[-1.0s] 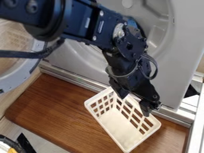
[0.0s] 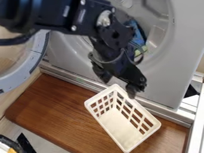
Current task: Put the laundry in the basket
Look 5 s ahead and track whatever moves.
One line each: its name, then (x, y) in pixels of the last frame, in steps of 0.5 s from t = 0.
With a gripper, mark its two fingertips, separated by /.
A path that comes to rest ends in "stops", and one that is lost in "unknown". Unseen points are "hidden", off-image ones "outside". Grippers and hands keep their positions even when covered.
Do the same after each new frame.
blue cloth: (125, 42) (125, 42) (125, 42) (125, 42) (125, 42) (125, 43) (124, 44) (123, 45) (124, 42) (125, 37) (126, 40)
black robot gripper: (106, 83)/(132, 98) (107, 67)/(133, 78) (116, 53)/(140, 62) (108, 48)/(131, 59) (106, 46)/(128, 57) (109, 49)/(130, 58) (113, 51)/(126, 56) (115, 52)/(123, 55) (116, 48)/(123, 51) (117, 43)/(125, 46) (117, 48)/(126, 50)

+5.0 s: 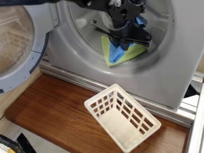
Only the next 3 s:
blue cloth: (126, 40) (123, 69) (129, 97) (131, 109) (130, 112) (128, 115) (127, 117)
black robot gripper: (117, 48)/(126, 50) (112, 77)/(121, 81) (121, 104)/(129, 108) (123, 115)/(132, 119) (121, 117)/(136, 123) (120, 118)/(140, 127) (119, 119)/(142, 129)

